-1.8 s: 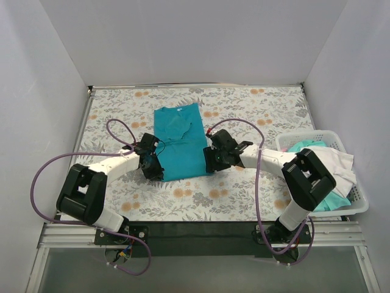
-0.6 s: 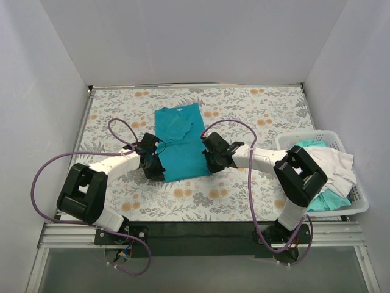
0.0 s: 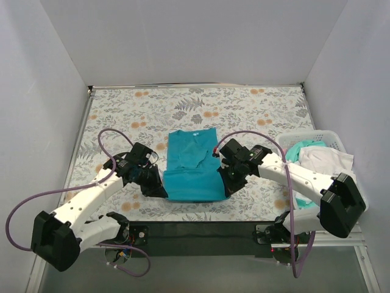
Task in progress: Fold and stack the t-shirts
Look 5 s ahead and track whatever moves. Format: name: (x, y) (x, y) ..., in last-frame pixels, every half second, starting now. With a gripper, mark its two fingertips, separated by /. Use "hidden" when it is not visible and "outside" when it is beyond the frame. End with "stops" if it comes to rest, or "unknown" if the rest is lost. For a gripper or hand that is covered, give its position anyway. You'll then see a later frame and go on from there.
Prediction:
teal t-shirt: (194, 167) (196, 163) (196, 159) (196, 154) (196, 150) (196, 147) (196, 172) (195, 166) (195, 161) (195, 157) (196, 153)
robot's left gripper: (169, 194)/(169, 194) (167, 177)/(167, 177) (174, 165)/(174, 165) (171, 151)/(171, 151) (172, 146)/(172, 146) (175, 152)/(175, 152) (172, 173)/(172, 173) (171, 156)/(171, 156) (171, 151)/(171, 151) (173, 147)/(173, 147) (174, 147)/(174, 147)
robot's right gripper: (227, 195)/(227, 195) (225, 175)/(225, 175) (228, 159)/(228, 159) (223, 142)/(223, 142) (221, 142)/(221, 142) (219, 148)/(219, 148) (221, 176)/(221, 176) (219, 164)/(219, 164) (220, 158)/(220, 158) (219, 149)/(219, 149) (218, 149)/(218, 149)

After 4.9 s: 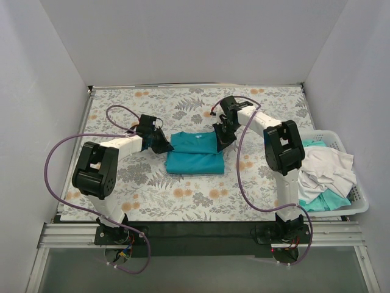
teal t-shirt: (196, 153) (195, 153) (194, 152) (194, 152) (195, 152) (195, 159) (196, 167) (196, 175) (196, 175) (198, 165) (198, 162)
robot's left gripper: (174, 147)/(174, 147) (170, 143)/(172, 136) (162, 142)/(172, 128) (169, 149)/(181, 141) (176, 147)/(184, 143) (180, 148)/(180, 148) (179, 162)/(179, 161) (175, 168)/(180, 163) (179, 166)/(179, 166) (175, 161)/(175, 161) (169, 158)/(175, 148)
robot's right gripper: (218, 150)/(218, 150) (214, 139)/(219, 138) (215, 140)/(224, 136) (219, 141)/(226, 135) (212, 142)/(216, 137) (212, 143)/(212, 143) (214, 159)/(214, 159) (215, 166)/(216, 165) (214, 164)/(214, 164) (209, 144)/(209, 144) (211, 145)/(215, 143)

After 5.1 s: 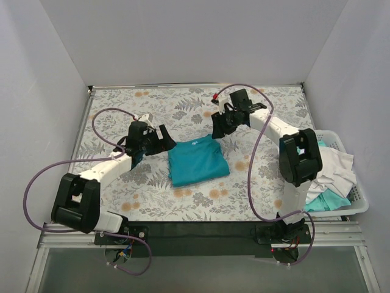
teal t-shirt: (197, 162) (197, 160) (197, 158) (194, 157) (194, 156) (190, 153) (190, 153) (189, 155) (188, 156) stops
robot's left gripper: (167, 152)/(175, 140) (176, 153)/(178, 150) (173, 151)/(173, 150) (172, 147)/(176, 138) (172, 151)/(174, 147) (169, 148)/(174, 138) (174, 153)/(176, 149) (168, 164)/(169, 162) (173, 164)/(174, 162) (169, 173)/(169, 172) (165, 172)/(166, 171)
robot's right gripper: (213, 137)/(218, 134) (208, 145)/(210, 144) (213, 138)/(215, 137) (207, 141)/(209, 140) (210, 151)/(212, 151) (217, 142)/(219, 142) (208, 156)/(210, 156) (212, 162)/(214, 162) (186, 163)/(187, 162) (192, 168)/(194, 168) (204, 154)/(205, 154)

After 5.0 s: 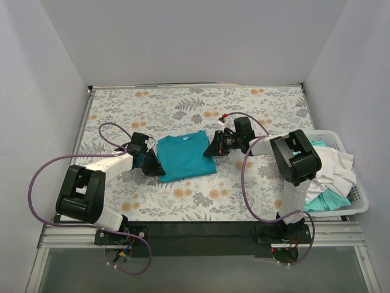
teal t-shirt: (185, 157) (185, 157) (182, 156) (177, 153) (172, 151) (155, 145) (130, 137) (105, 128) stops
robot's left gripper: (165, 172)/(166, 171) (162, 169)/(164, 164) (154, 164)/(160, 154) (159, 166)/(164, 158) (162, 159)/(163, 159) (125, 142)/(125, 142) (89, 129)/(89, 128) (82, 131)/(89, 123) (91, 104)/(98, 85) (108, 123)/(115, 104) (95, 148)/(100, 132)
robot's right gripper: (204, 154)/(205, 154) (217, 154)/(220, 154) (229, 154)/(242, 152) (234, 158)/(248, 155) (234, 158)/(248, 156) (235, 156)/(249, 153) (235, 155)/(249, 152) (233, 153)/(248, 150) (249, 140)/(271, 138) (277, 135)/(304, 135) (288, 138)/(316, 140)

